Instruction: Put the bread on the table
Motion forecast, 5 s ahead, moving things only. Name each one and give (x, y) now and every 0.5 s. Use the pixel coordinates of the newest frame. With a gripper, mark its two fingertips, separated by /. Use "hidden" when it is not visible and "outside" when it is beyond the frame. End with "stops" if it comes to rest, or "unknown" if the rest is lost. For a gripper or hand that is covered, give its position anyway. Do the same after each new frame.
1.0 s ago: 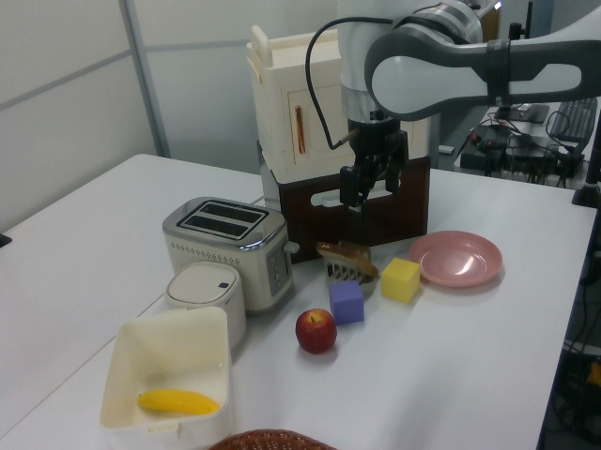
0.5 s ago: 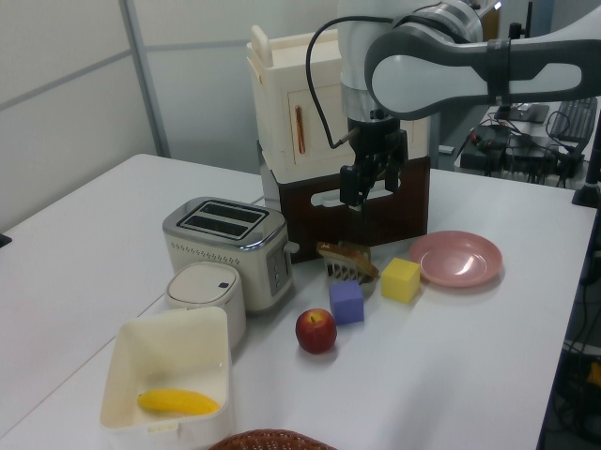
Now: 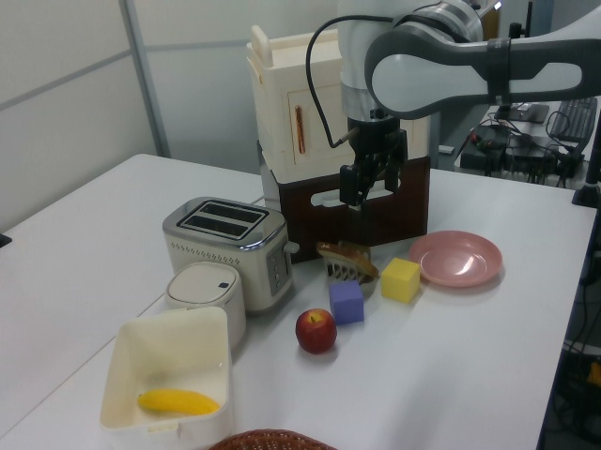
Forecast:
gripper: (392, 190)/(362, 218) (392, 190)/(362, 218) (392, 190)/(362, 218) (392, 190)/(362, 218) (392, 190)/(362, 218) (381, 195)/(351, 223) (335, 257)/(311, 295) (312, 347)/(303, 404) (305, 437)/outside outside outside

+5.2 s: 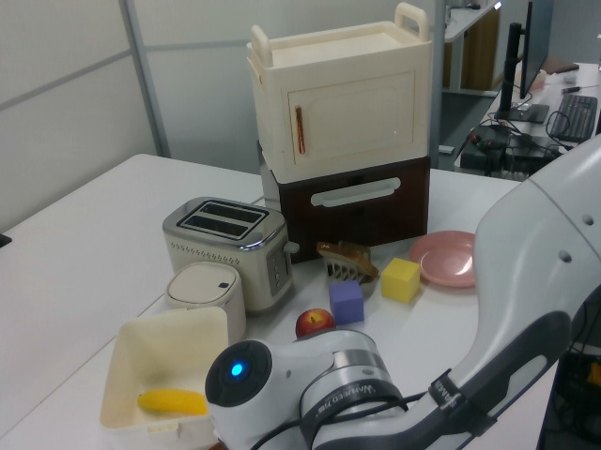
golden bread loaf: hidden hidden hidden hidden hidden (292, 369) (307, 332) (320, 332) (298, 378) (282, 413) (282, 413)
gripper: outside outside outside outside outside (282, 337)/(280, 342) (301, 330)/(298, 335) (315, 322)/(313, 326) (325, 302)/(306, 335) (332, 256)/(302, 291) (357, 199)/(321, 227)

